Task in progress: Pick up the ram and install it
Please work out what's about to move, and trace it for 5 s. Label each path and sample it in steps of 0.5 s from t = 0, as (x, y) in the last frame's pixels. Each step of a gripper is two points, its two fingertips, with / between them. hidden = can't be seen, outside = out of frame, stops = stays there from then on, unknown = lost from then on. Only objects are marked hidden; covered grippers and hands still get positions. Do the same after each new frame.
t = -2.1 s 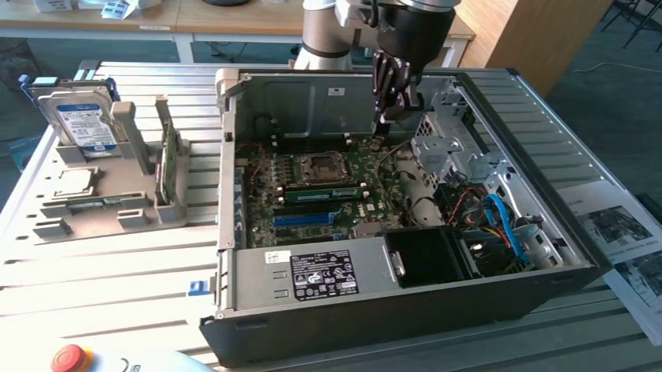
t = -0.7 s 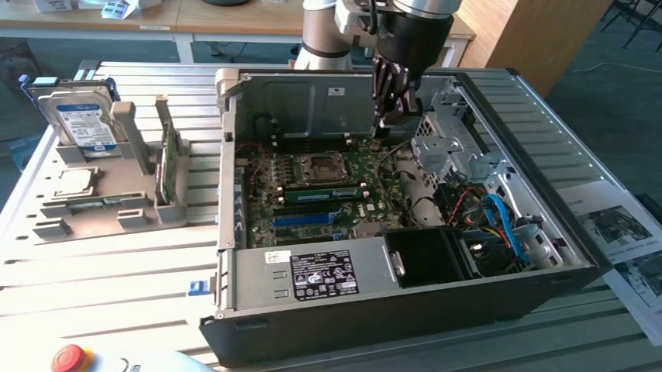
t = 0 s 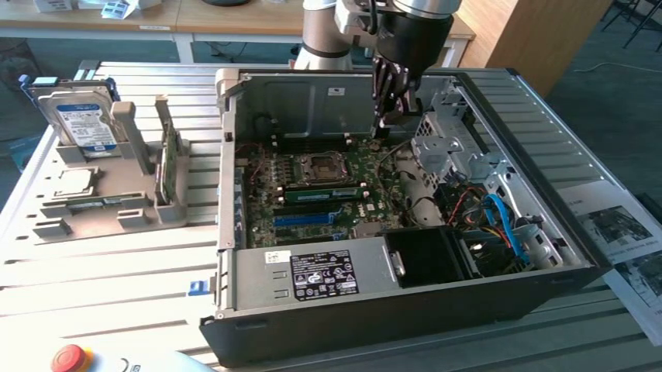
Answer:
gripper: (378, 137)/(378, 137) (377, 139)/(377, 139) (376, 143)/(376, 143) (375, 146)/(375, 147) (374, 150)/(374, 150) (373, 153)/(373, 154) (372, 157)/(372, 157) (371, 160)/(371, 160) (370, 162)/(370, 163) (369, 165)/(369, 166) (369, 169)/(369, 169)

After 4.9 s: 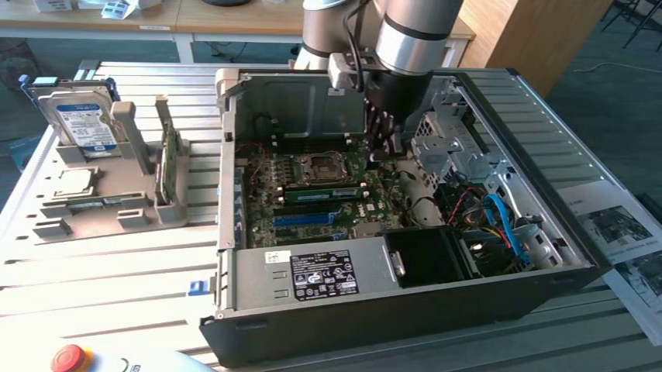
gripper: (369, 168)/(369, 168) (368, 171)/(368, 171) (367, 174)/(367, 174) (366, 177)/(366, 178) (365, 180)/(365, 180) stops

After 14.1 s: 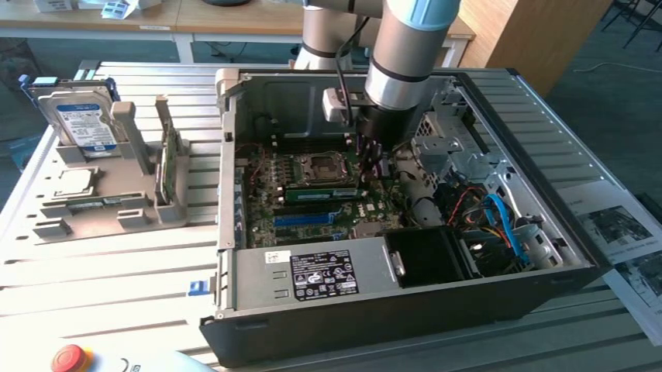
gripper: (361, 186)/(361, 187) (361, 184)/(361, 184) (361, 184)/(361, 184) (359, 184)/(359, 184) (354, 184)/(355, 184) (349, 184)/(349, 184) (343, 184)/(343, 184) (339, 184)/(339, 184) (334, 184)/(334, 184) (327, 183)/(327, 184) (321, 184)/(321, 184)

